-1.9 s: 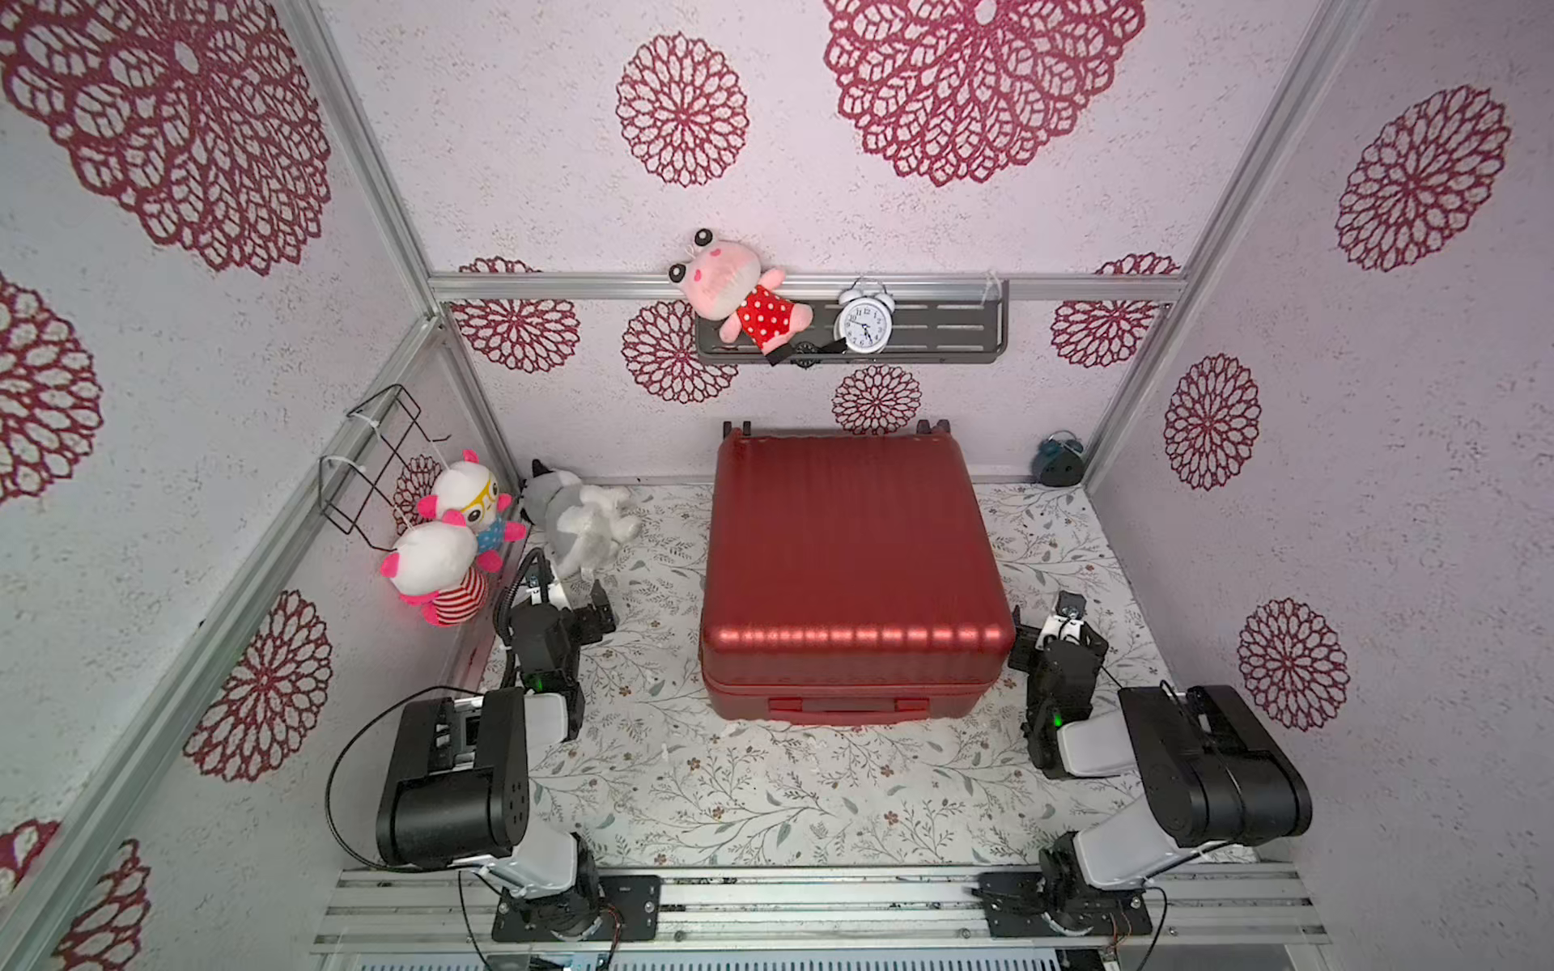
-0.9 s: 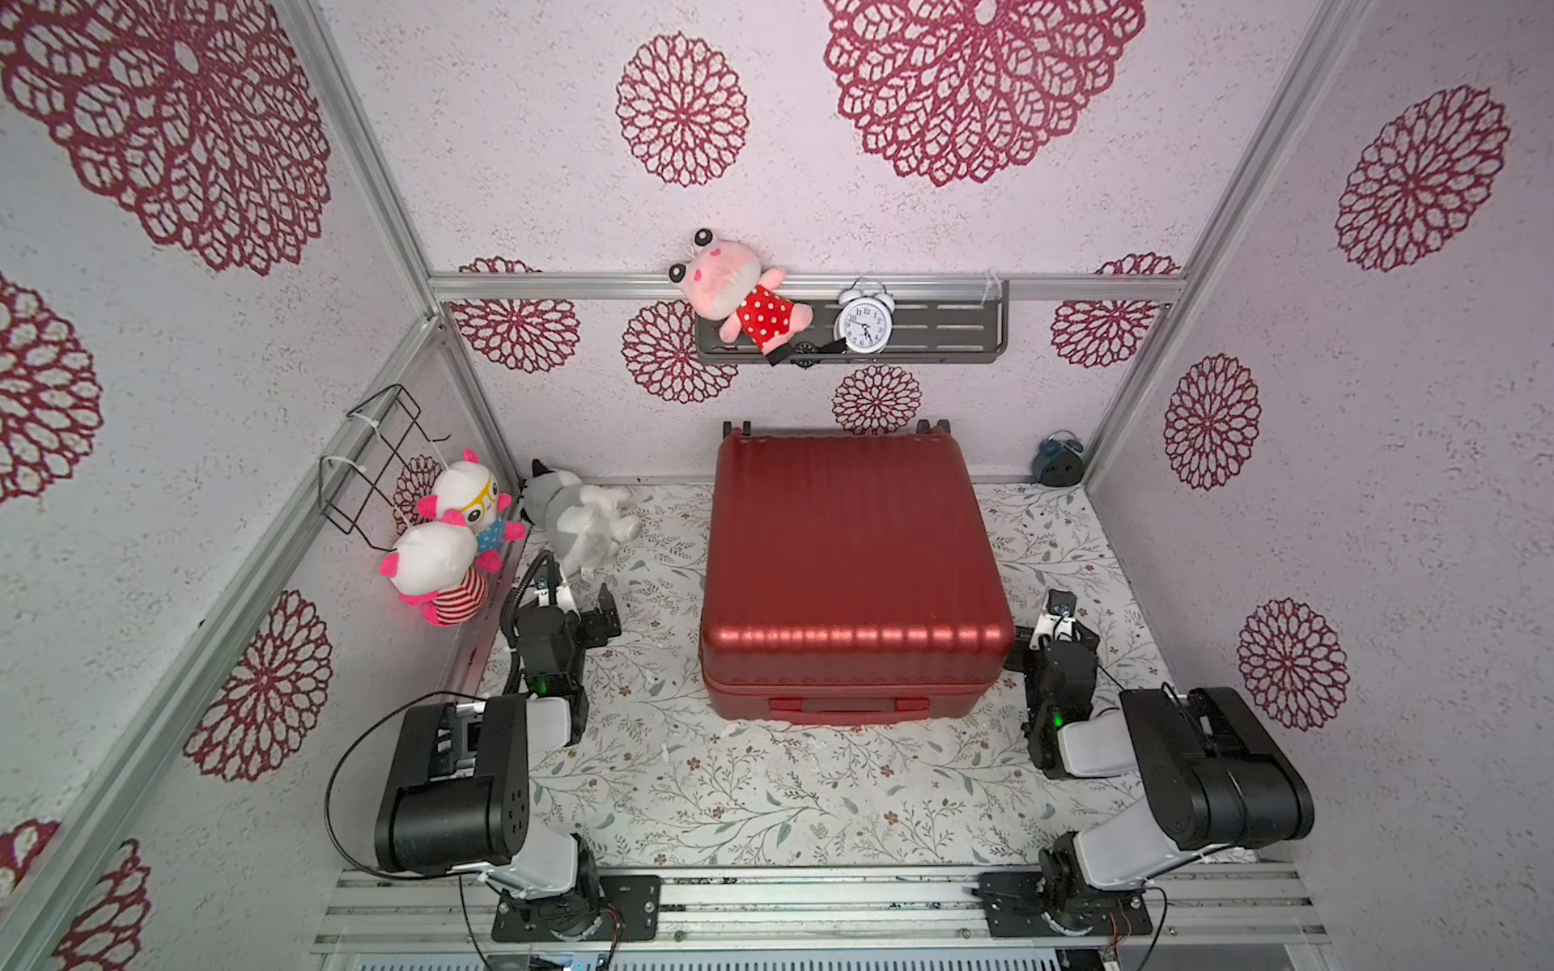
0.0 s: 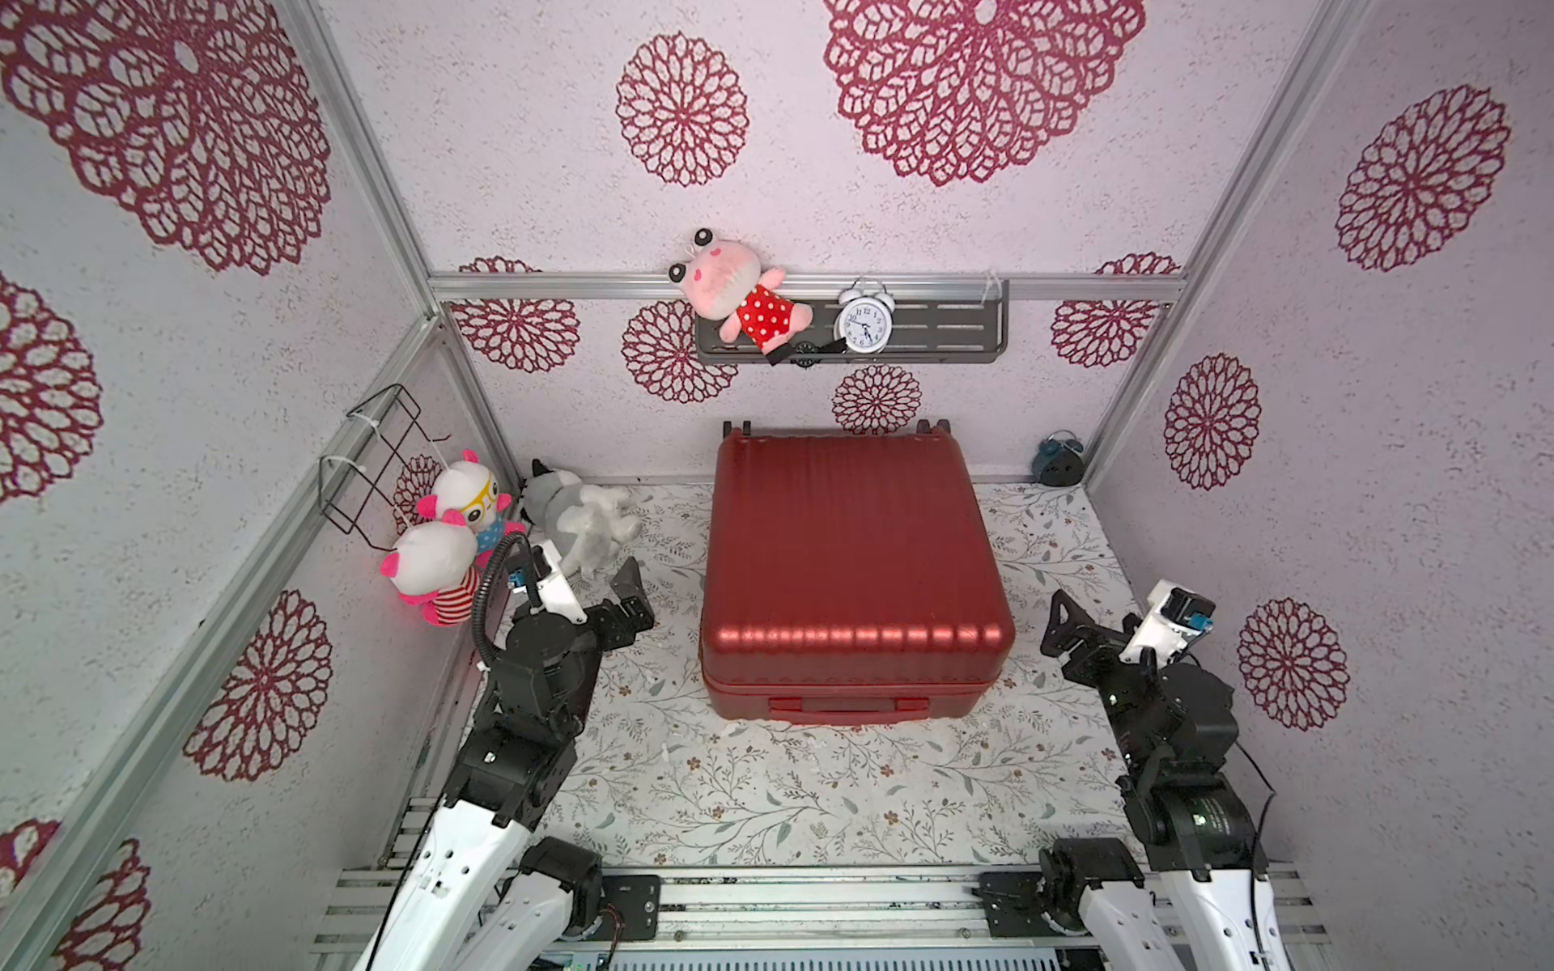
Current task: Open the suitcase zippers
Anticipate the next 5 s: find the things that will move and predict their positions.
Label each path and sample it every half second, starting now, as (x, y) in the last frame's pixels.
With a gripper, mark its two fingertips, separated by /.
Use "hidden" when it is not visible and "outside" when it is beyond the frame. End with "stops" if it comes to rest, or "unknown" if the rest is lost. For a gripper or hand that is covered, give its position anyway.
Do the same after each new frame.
red hard-shell suitcase: (852, 575) (844, 575) (786, 570) (763, 566) stops
robot's left gripper: (565, 583)/(632, 562) (568, 639)/(621, 612) (629, 654)/(676, 634) (662, 687)/(712, 677) (717, 694)/(777, 698) (738, 680)/(799, 686) stops
robot's right gripper: (1056, 595)/(1122, 617) (976, 620)/(1013, 630) (874, 613)/(908, 611) (883, 681)/(927, 664) (874, 743)/(902, 722) (855, 739)/(886, 708) (853, 730)/(875, 705) (849, 725)/(866, 705) (832, 729)/(846, 707) (839, 718)/(852, 700) (842, 712)/(844, 710)

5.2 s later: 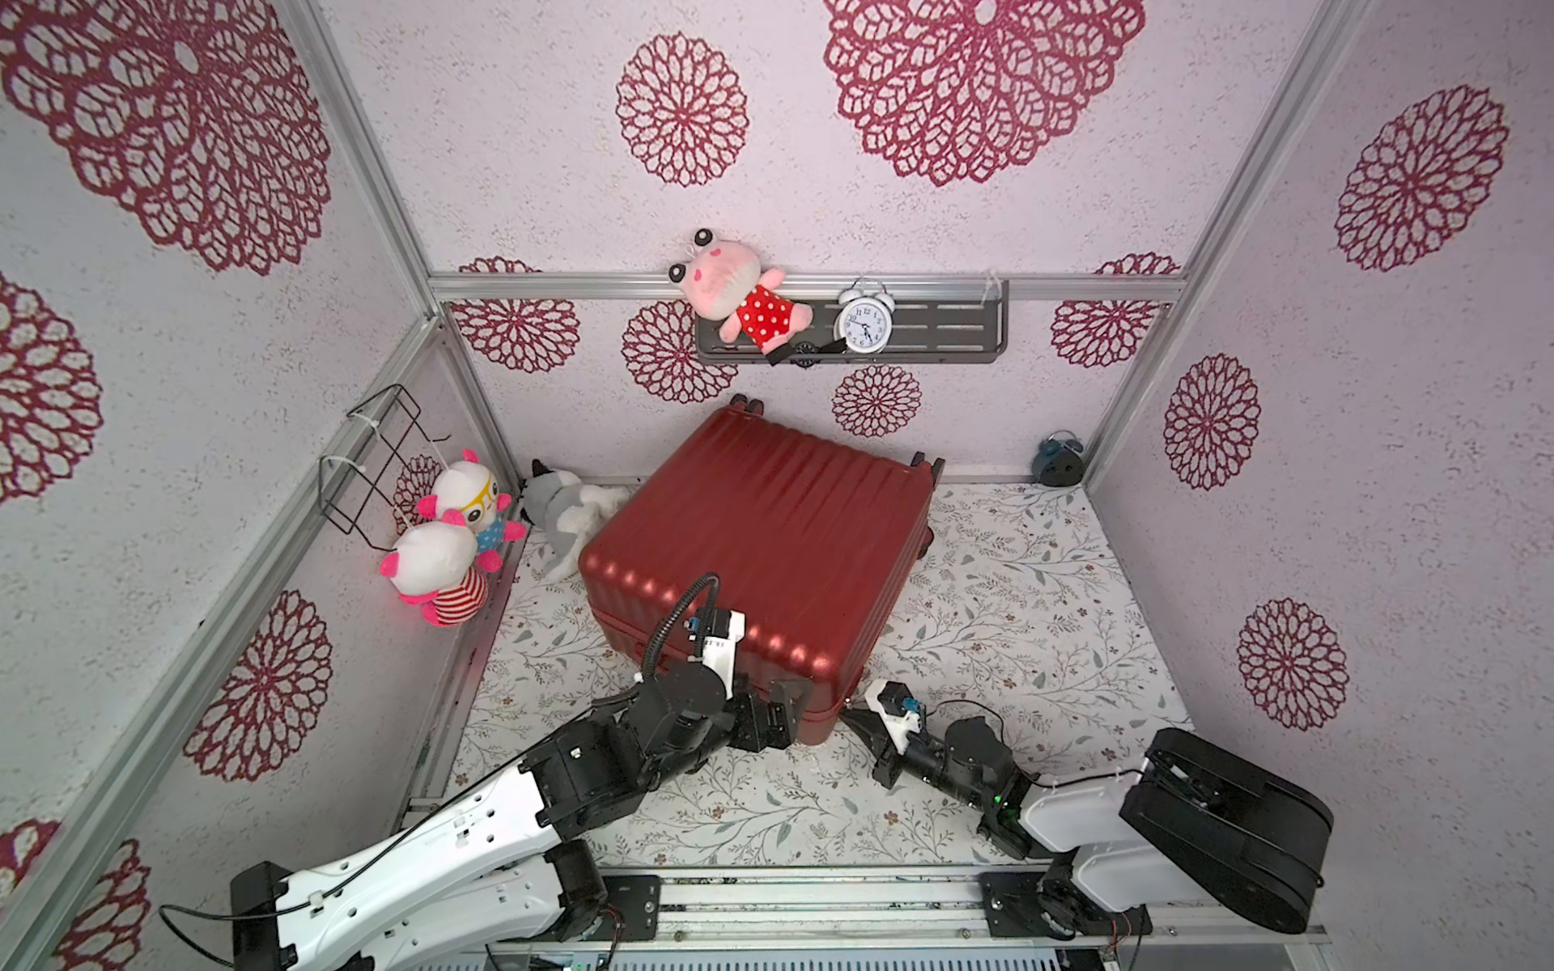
red hard-shell suitcase: (760, 566) (760, 566) (760, 566) (769, 566) (778, 566) (791, 562) stops
robot's left gripper: (749, 679)/(810, 686) (757, 682)/(819, 689) (744, 677)/(806, 684) (767, 692)/(828, 703) (818, 698)/(874, 709) (866, 683)/(920, 692) (839, 643)/(897, 660) (637, 592)/(703, 575) (603, 569)/(654, 539) (642, 571)/(682, 544) (650, 577)/(697, 554)
robot's right gripper: (841, 715)/(843, 713) (836, 732)/(837, 730) (828, 742)/(829, 740) (845, 745)/(847, 744) (879, 744)/(881, 743) (909, 723)/(911, 722) stops

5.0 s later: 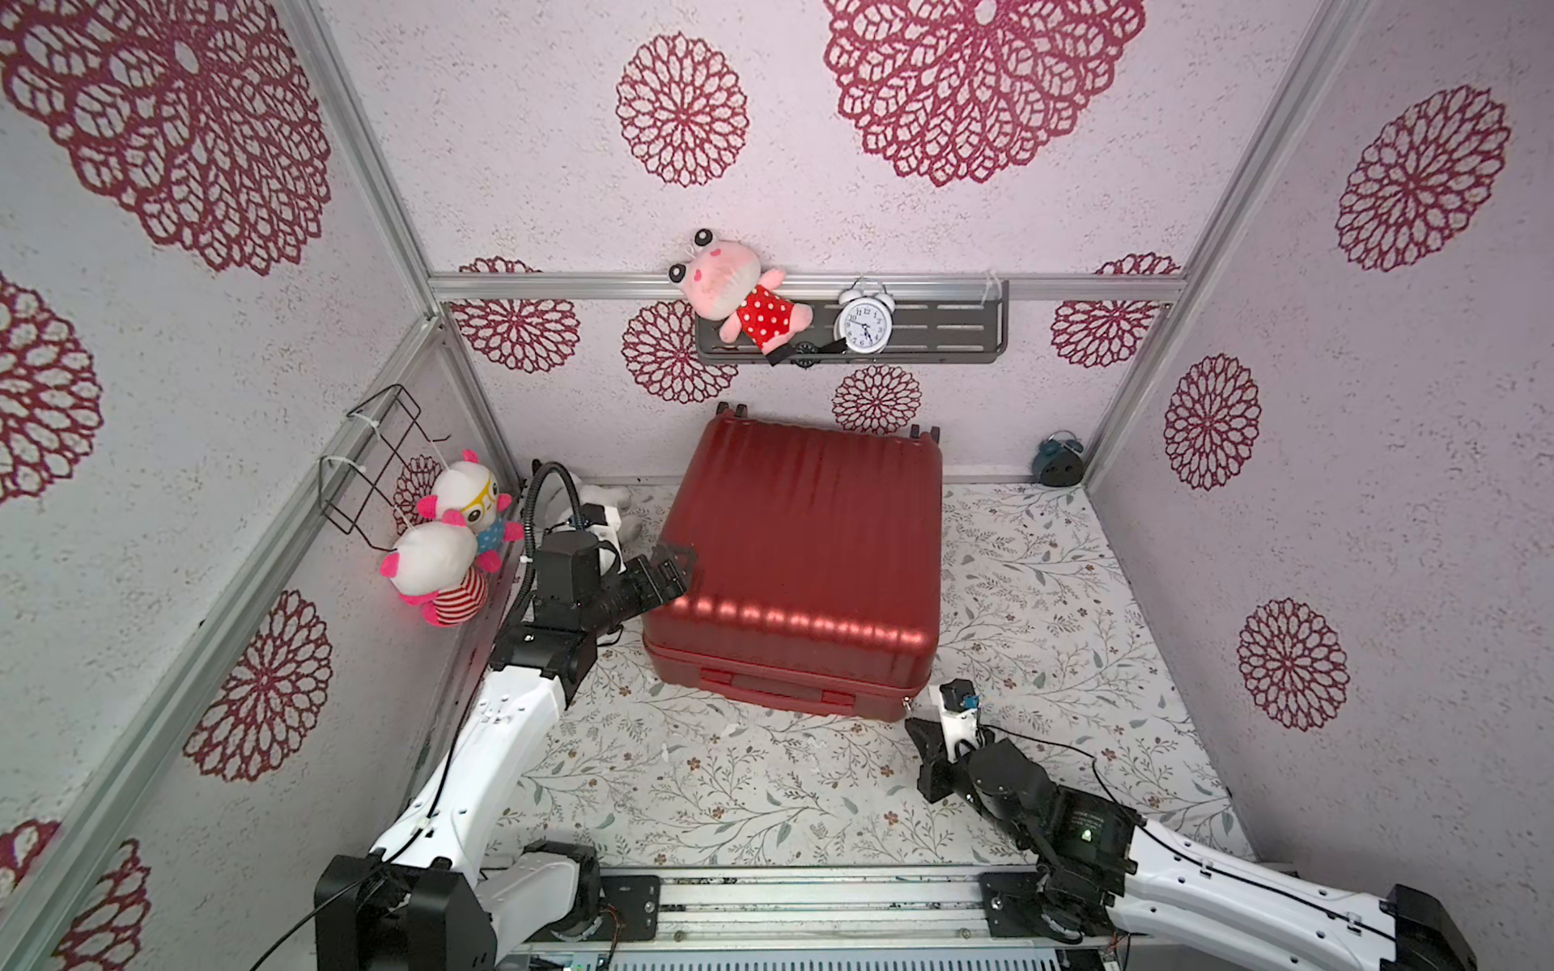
red hard-shell suitcase: (801, 563) (816, 568) (868, 579) (917, 574) (936, 570) stops
robot's left gripper: (650, 577)/(697, 554) (667, 593)/(717, 572) (734, 631)/(786, 619) (815, 647)/(868, 645) (840, 638)/(894, 636) (845, 649)/(900, 658) (808, 640)/(864, 650) (674, 599)/(718, 575) (690, 511)/(712, 475) (729, 494)/(741, 455) (773, 469)/(779, 429)
robot's right gripper: (906, 727)/(908, 726) (892, 729)/(894, 727) (888, 733)/(890, 732) (897, 740)/(899, 738) (914, 732)/(916, 731) (896, 744)/(898, 743) (879, 745)/(881, 743) stops

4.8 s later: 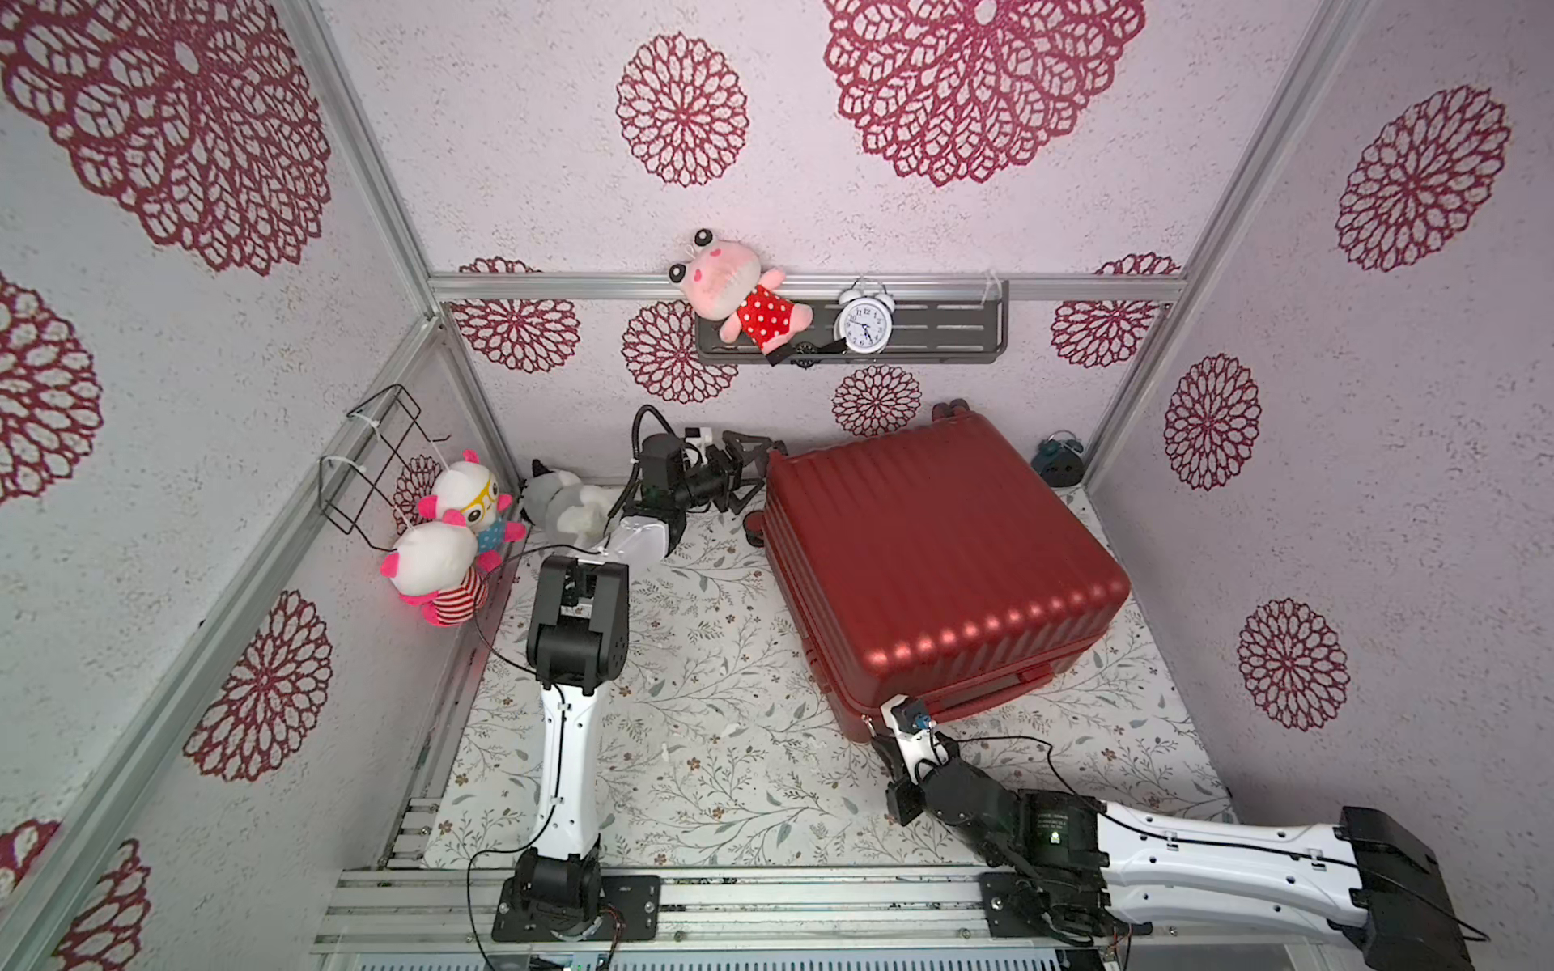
red hard-shell suitcase: (940, 568) (940, 568) (928, 570) (875, 574) (839, 578) (827, 583) (824, 586) (827, 589) (853, 574) (887, 561) (915, 553)
robot's left gripper: (761, 478)/(768, 439) (772, 468)/(776, 433) (761, 467)/(763, 444) (682, 507)/(683, 483) (637, 555)/(644, 531) (624, 560)/(635, 536) (618, 568)/(631, 544) (617, 587)/(631, 563) (660, 616)/(677, 595) (719, 646)/(739, 632) (785, 650)/(805, 642)
robot's right gripper: (873, 742)/(875, 740) (874, 742)/(876, 740) (875, 744)/(878, 742) (881, 755)/(883, 753) (895, 761)/(897, 759) (892, 762)/(894, 761) (872, 767)/(874, 765) (874, 769)/(876, 767) (922, 729)/(924, 728) (931, 693)/(934, 692) (894, 707)/(896, 706)

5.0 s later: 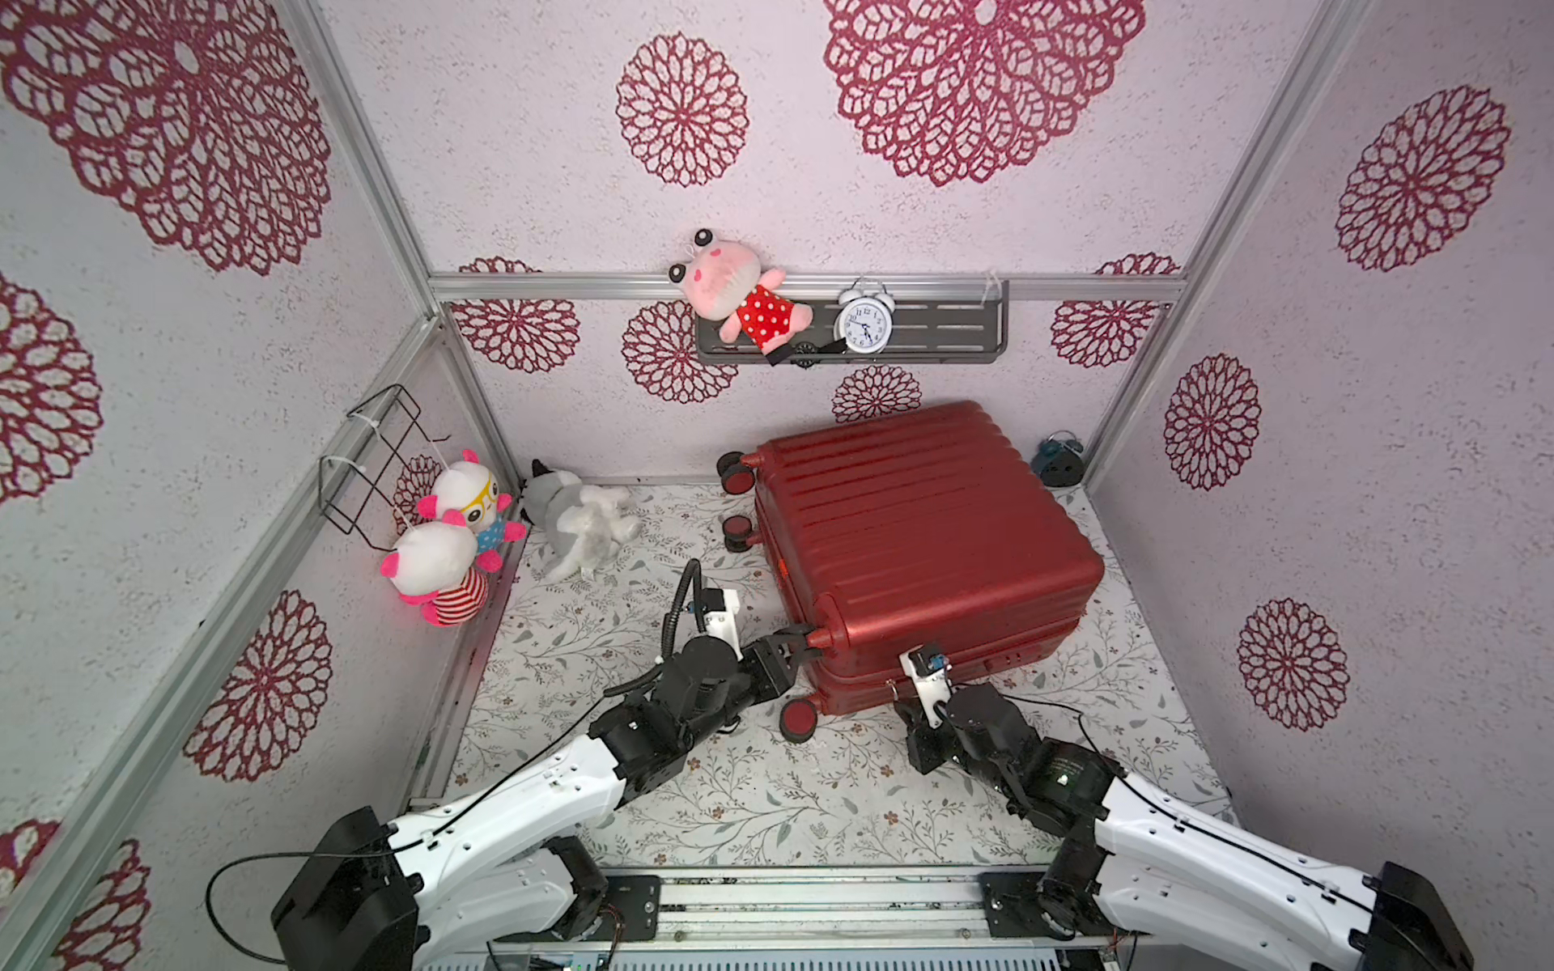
red hard-shell suitcase: (915, 553) (930, 544) (941, 537) stops
robot's left gripper: (785, 650)/(805, 642) (822, 646)/(841, 640) (850, 641)/(867, 636) (845, 663)/(885, 660) (773, 634)/(820, 627) (806, 649)/(850, 642) (820, 649)/(862, 642) (828, 648)/(868, 640) (831, 643)/(872, 635) (838, 642)/(878, 633) (847, 635)/(886, 626)
robot's right gripper: (894, 707)/(896, 706) (894, 702)/(896, 701) (886, 707)/(888, 706) (880, 720)/(882, 719) (913, 711)/(957, 700) (931, 695)/(971, 693) (934, 682)/(954, 683) (931, 681)/(945, 680) stops

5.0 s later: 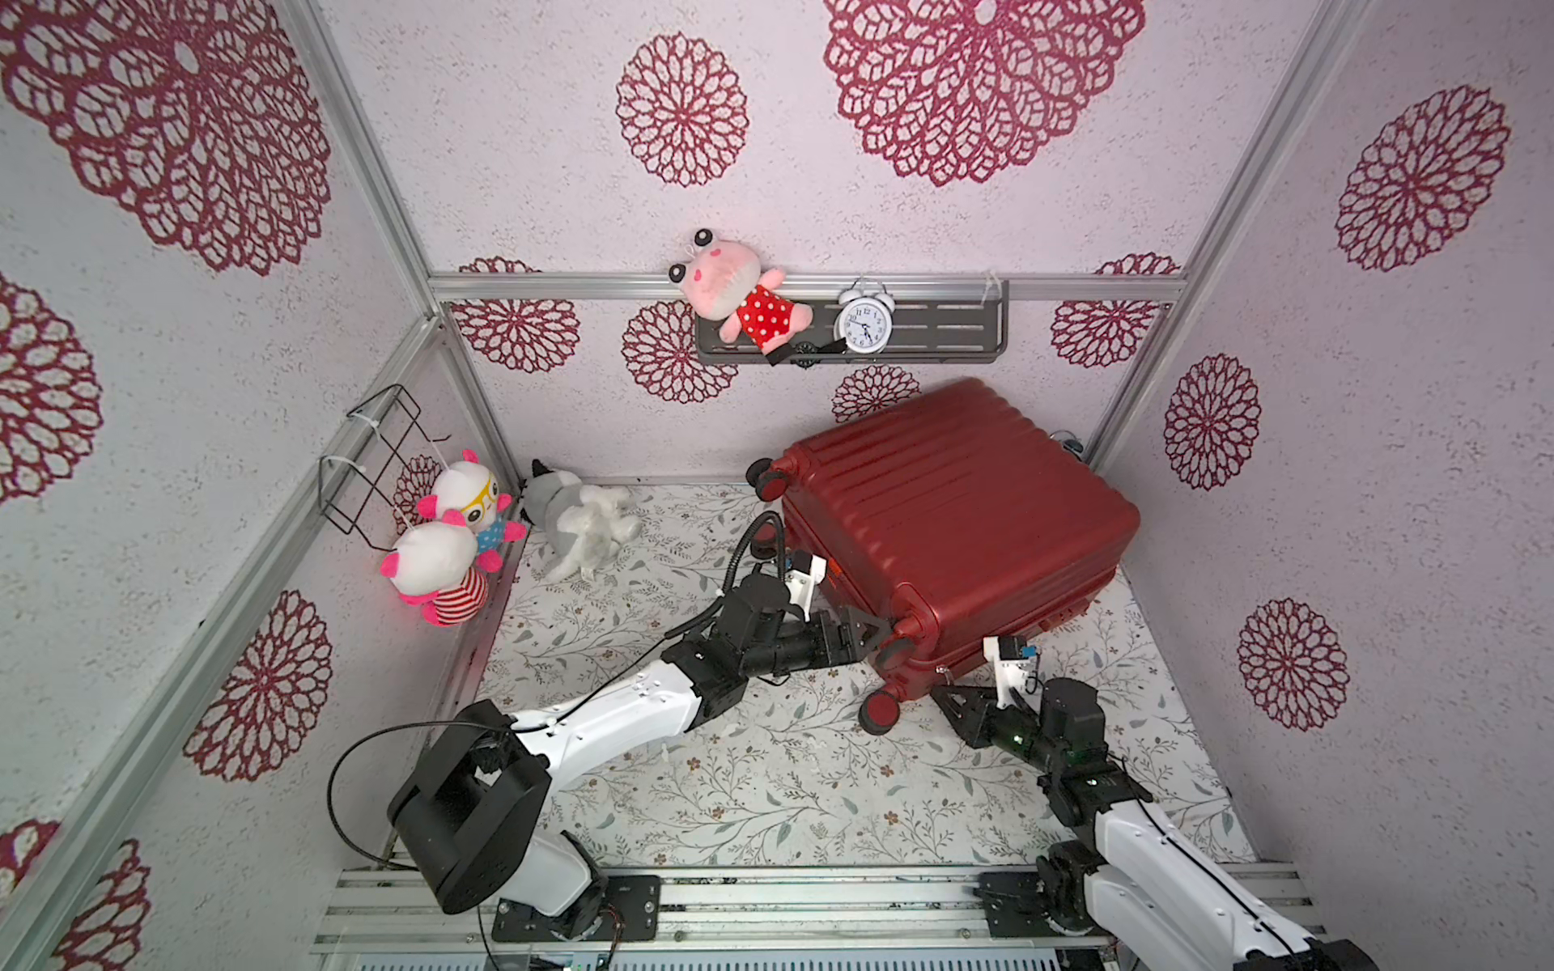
red hard-shell suitcase: (947, 534) (947, 534) (947, 534) (947, 534) (947, 536) (947, 536) (947, 536) (947, 536) (938, 538) (928, 539) (884, 544)
robot's left gripper: (847, 635)/(886, 626) (851, 640)/(889, 630) (855, 638)/(892, 628) (870, 631)/(902, 622) (840, 622)/(883, 611) (706, 496)/(741, 467) (725, 490)/(748, 457) (764, 480)/(774, 444) (765, 473)/(771, 451) (743, 488)/(748, 467) (698, 529)/(707, 508)

